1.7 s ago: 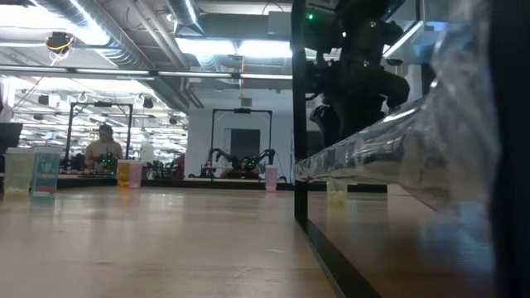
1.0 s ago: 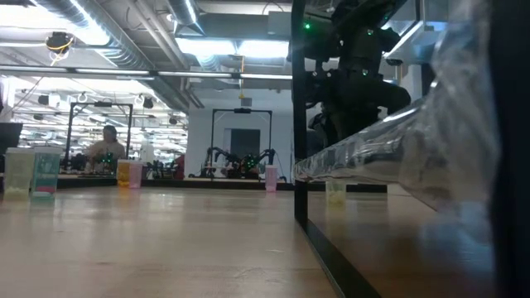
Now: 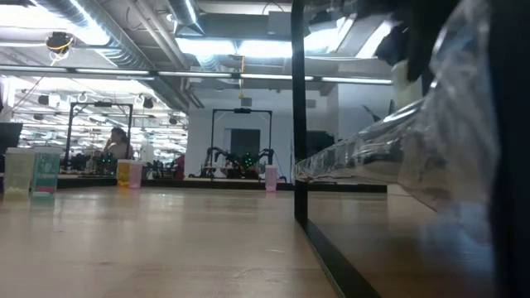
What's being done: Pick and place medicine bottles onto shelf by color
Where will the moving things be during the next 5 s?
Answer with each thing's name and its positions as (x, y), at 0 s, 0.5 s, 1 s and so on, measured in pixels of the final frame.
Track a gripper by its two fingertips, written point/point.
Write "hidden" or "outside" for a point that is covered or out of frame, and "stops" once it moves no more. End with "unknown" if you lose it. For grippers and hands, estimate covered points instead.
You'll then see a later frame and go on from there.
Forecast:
robot's right gripper: (415, 69)/(406, 78) outside outside outside outside outside outside outside outside outside outside

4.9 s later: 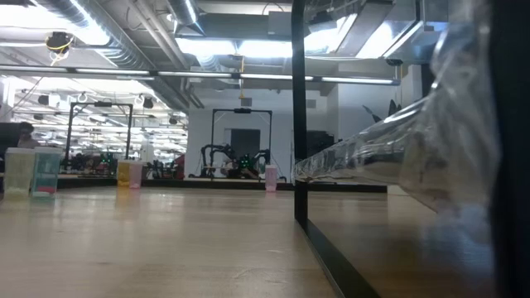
robot's left gripper: outside (100, 4)/outside (96, 8)/outside (80, 61)/(75, 53) (82, 88)/(85, 78) (69, 125)/(76, 121) (61, 139)/(67, 136) (62, 139)/(69, 136) (62, 139)/(69, 136) (60, 139)/(68, 136) (54, 139)/(63, 134)

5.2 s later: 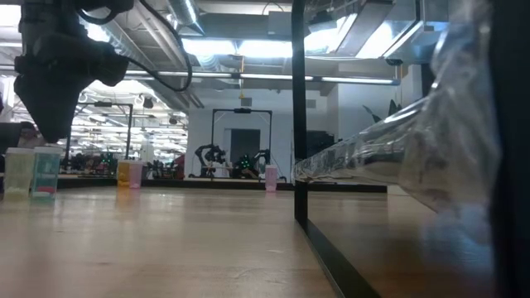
teal medicine bottle: (46, 170) (46, 170) (46, 170) (54, 167) (97, 146) (179, 119) (260, 91) (303, 101) (316, 134) (310, 161) (307, 170)
robot's left gripper: (52, 143)/(61, 139) (43, 158)/(48, 158) (44, 163)/(48, 164) (50, 163)/(52, 163) (104, 120)/(107, 116) (199, 54)/(204, 47) (271, 60)/(274, 55) (304, 101)/(307, 98) (312, 122)/(315, 120) (310, 144)/(312, 143) (304, 153)/(306, 152)

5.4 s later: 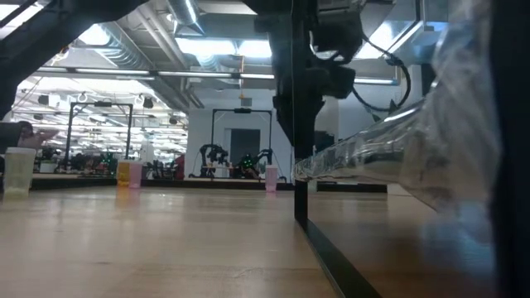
robot's left gripper: (304, 159)/(306, 158) (298, 165)/(300, 164) (304, 165)/(306, 164) (305, 171)/(307, 171) (306, 171)/(308, 171) (306, 172)/(308, 171) (305, 174)/(308, 174) (312, 149)/(314, 147) (315, 102)/(317, 97) (283, 46)/(284, 40) outside
robot's right gripper: outside outside outside outside outside outside outside outside outside outside (390, 1)/(373, 13)

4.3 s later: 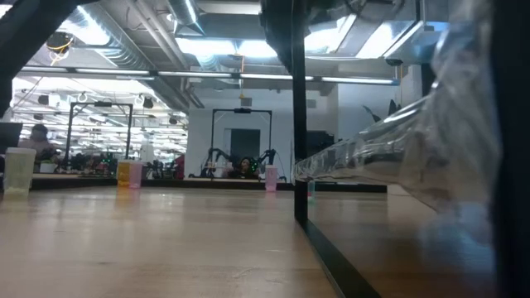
teal medicine bottle: (306, 178) (306, 178) (306, 178) (306, 178) (306, 178) (306, 178) (306, 178) (306, 178) (306, 178) (305, 177) (318, 149)
robot's left gripper: (296, 75)/(298, 71) outside outside outside stops
robot's right gripper: outside outside (366, 39)/(354, 49) (336, 94)/(325, 98) (311, 123)/(306, 128) (308, 142)/(305, 145) (306, 144)/(303, 149) (309, 161)/(303, 164) (304, 163)/(301, 164) (303, 163)/(301, 164) (316, 138)/(312, 140)

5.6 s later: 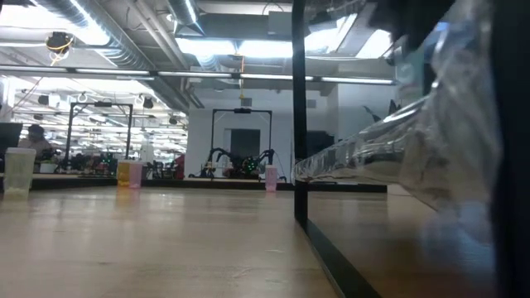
robot's left gripper: outside outside outside outside outside outside outside outside outside outside (98, 40)/(105, 34)
robot's right gripper: (416, 37)/(403, 50) outside outside outside outside outside outside outside outside outside outside

